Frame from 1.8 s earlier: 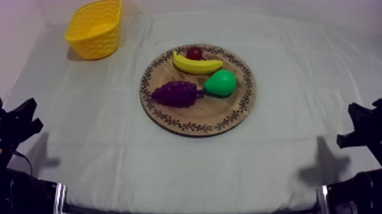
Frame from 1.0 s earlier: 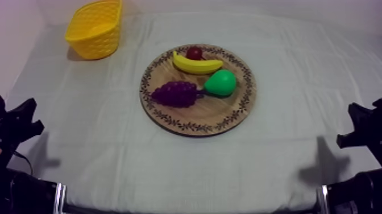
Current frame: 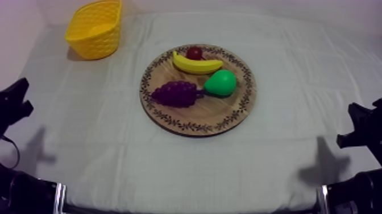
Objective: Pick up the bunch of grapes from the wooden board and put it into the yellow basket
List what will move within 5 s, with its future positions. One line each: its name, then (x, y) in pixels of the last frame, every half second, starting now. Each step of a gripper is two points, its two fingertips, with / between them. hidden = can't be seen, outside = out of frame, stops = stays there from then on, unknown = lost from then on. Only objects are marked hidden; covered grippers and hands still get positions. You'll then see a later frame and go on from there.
robot's left gripper: (28, 87)/(28, 87) (26, 48)/(26, 48) (59, 17)/(59, 17) (106, 18)/(106, 18) (132, 28)/(132, 28) (132, 44)/(132, 44) (148, 61)/(148, 61) (144, 53)/(147, 85) (143, 60)/(150, 105) (154, 68)/(162, 108) (170, 76)/(180, 112)

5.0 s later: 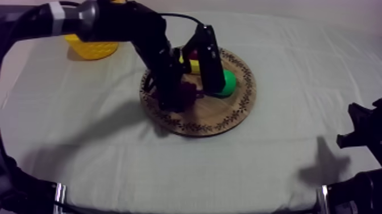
purple grape bunch: (175, 94) (175, 95) (175, 95) (174, 99) (171, 102) (133, 96) (99, 80) (71, 47) (72, 31) (80, 18) (88, 5)
robot's left gripper: (170, 76)/(180, 112) (178, 78)/(189, 111) (179, 81)/(189, 108) (179, 85)/(187, 105) (176, 88)/(186, 110) (146, 90)/(159, 113) (89, 75)/(107, 89) (60, 47)/(80, 50) (62, 6)/(81, 4) outside (82, 3)/(99, 1)

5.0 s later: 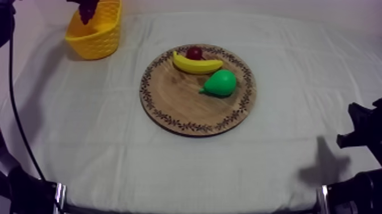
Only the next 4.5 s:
purple grape bunch: (88, 5) (96, 15) (104, 25) (103, 30) (101, 33) stops
robot's left gripper: (82, 3)/(99, 1) (86, 19)/(103, 18) (81, 16)/(108, 14) (81, 12)/(110, 9) (68, 19)/(93, 17) (41, 65)/(59, 64) (38, 110)/(48, 111) (43, 121)/(45, 121) (34, 109)/(34, 109) (32, 105)/(32, 105)

